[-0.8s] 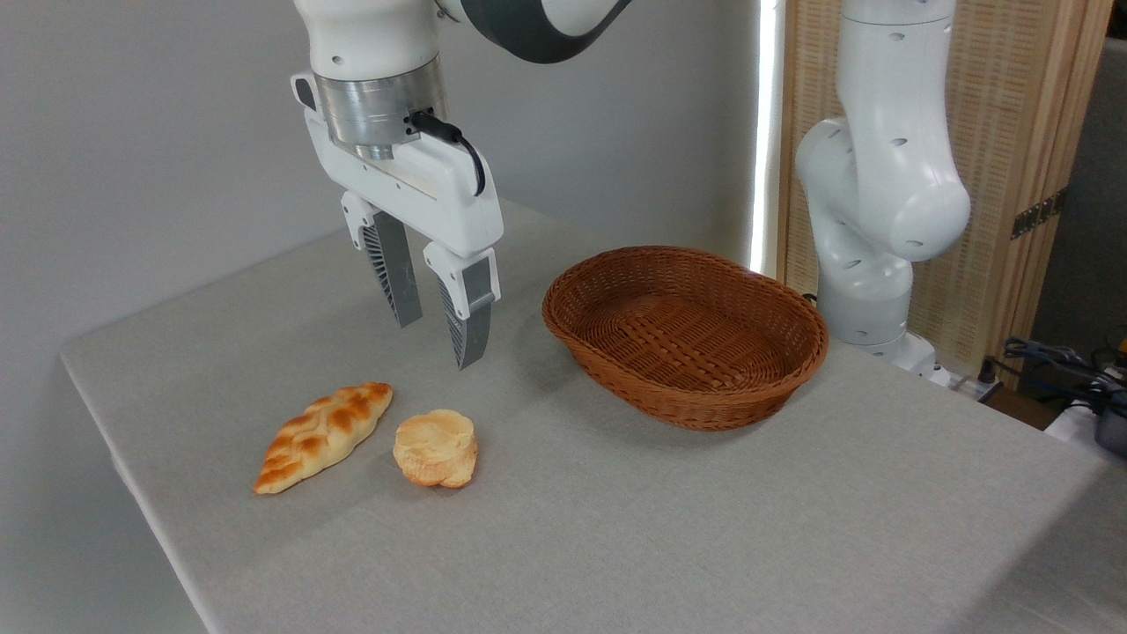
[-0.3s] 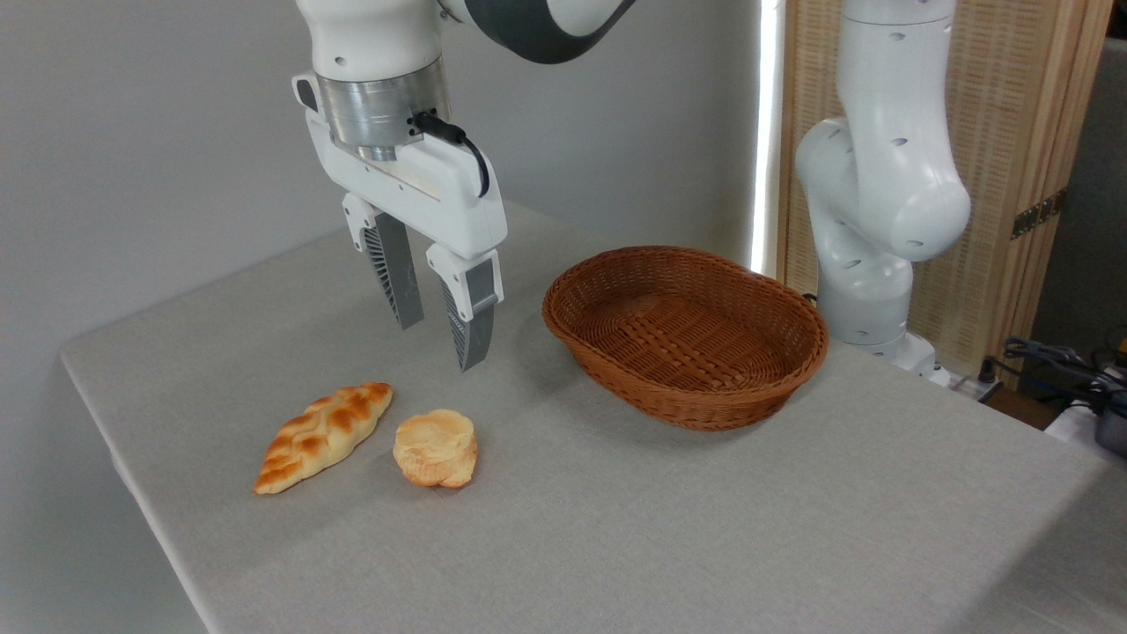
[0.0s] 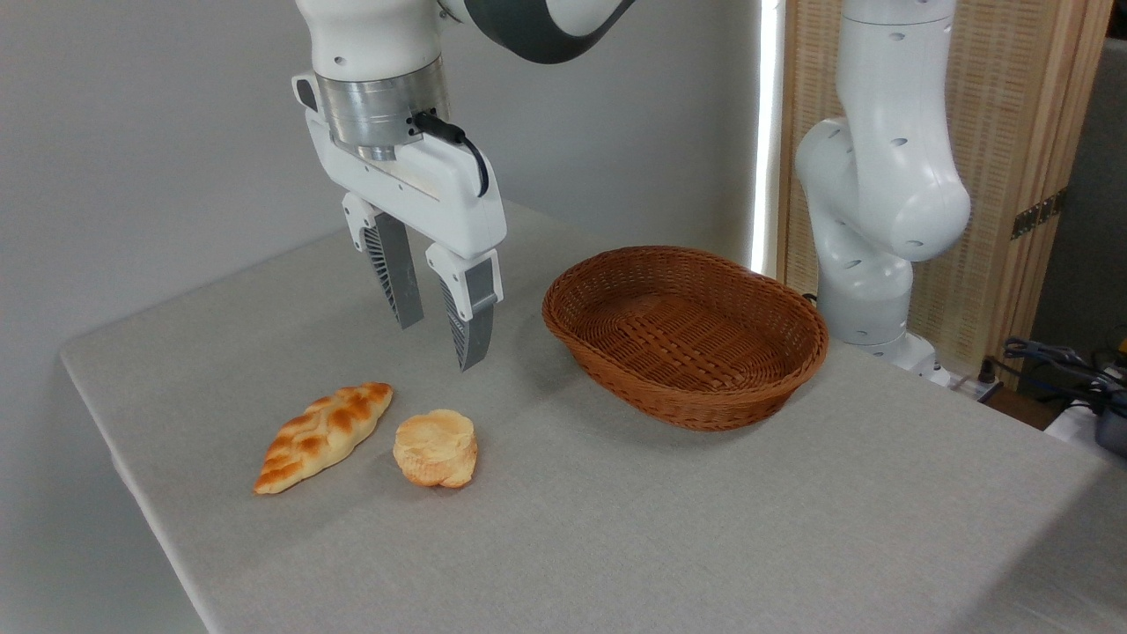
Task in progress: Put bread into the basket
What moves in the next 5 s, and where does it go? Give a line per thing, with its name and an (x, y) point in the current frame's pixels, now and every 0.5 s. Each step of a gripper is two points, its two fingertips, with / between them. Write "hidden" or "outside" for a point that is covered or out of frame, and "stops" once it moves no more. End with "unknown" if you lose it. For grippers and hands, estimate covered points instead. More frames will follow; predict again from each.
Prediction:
robot gripper: (412, 322)/(470, 365) (413, 322)/(471, 363) (414, 322)/(472, 363) (414, 322)/(472, 363) (415, 324)/(474, 365) (416, 326)/(476, 367) (416, 328)/(475, 368) (409, 337)/(463, 378) (409, 384)/(454, 432) (410, 416)/(449, 461) (405, 432)/(442, 475)

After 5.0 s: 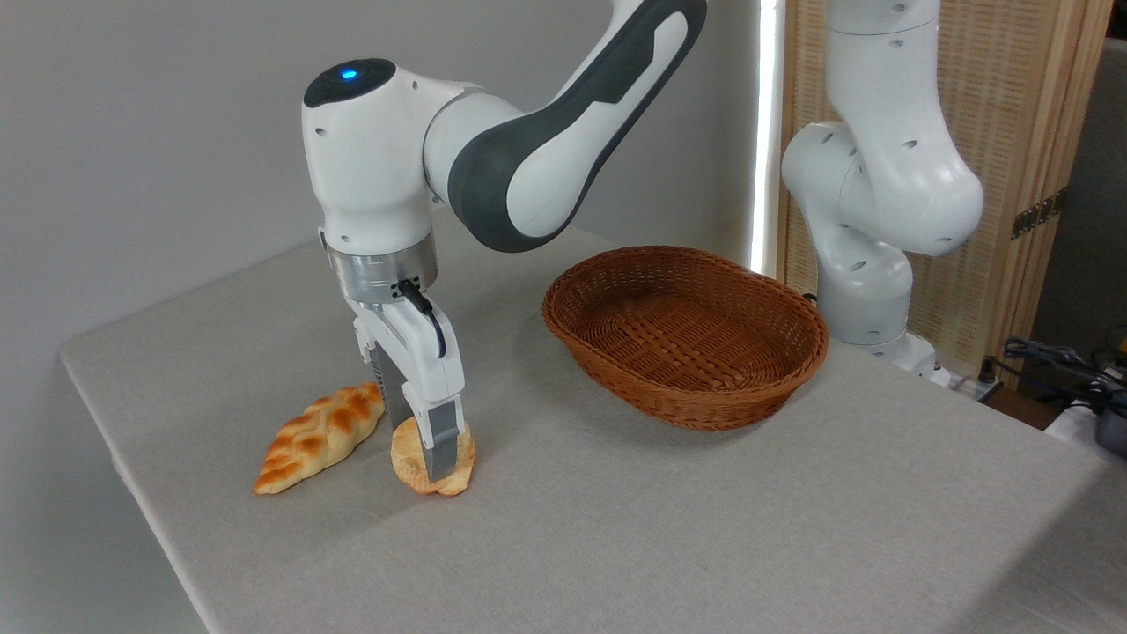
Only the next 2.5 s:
round bread bun: (433, 454) (431, 451) (431, 405) (558, 285) (647, 297) (718, 306)
robot gripper: (405, 432)/(442, 475) (412, 440)/(433, 467) (412, 394)/(433, 421) (534, 278)/(565, 299) (573, 277)/(608, 300) (604, 276)/(643, 301)

